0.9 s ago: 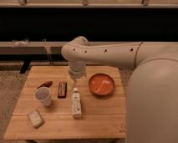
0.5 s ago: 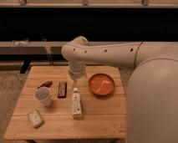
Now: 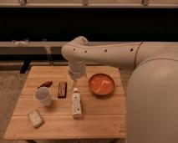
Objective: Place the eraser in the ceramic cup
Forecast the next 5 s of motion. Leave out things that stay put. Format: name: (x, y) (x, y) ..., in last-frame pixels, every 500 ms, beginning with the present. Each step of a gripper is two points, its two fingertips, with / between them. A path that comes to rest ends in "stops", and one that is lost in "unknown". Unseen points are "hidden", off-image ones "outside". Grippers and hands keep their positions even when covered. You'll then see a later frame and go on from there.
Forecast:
robot's right gripper: (70, 92)/(83, 79) (70, 92)/(83, 79) (70, 92)/(83, 79) (70, 92)/(83, 79) (69, 92)/(82, 79) (57, 88)/(70, 77) (53, 89)/(65, 78) (52, 92)/(64, 82) (54, 92)/(67, 83) (58, 92)/(66, 86) (62, 89)/(64, 88)

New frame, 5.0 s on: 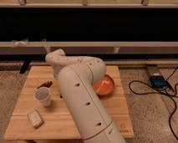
black eraser with orange label: (64, 90) (65, 90) (65, 85) (63, 75) (54, 74) (46, 76) (42, 85) (40, 89) (40, 90) (38, 92) (41, 92)
robot's right gripper: (62, 89)/(64, 88) (62, 89)/(63, 88) (62, 84)/(63, 83) (59, 73)/(60, 72) (49, 66)/(49, 65) (40, 72)/(40, 71) (35, 83)/(36, 82) (33, 83)/(33, 82) (30, 88)/(35, 81) (27, 94)/(38, 78) (28, 93)/(40, 77)

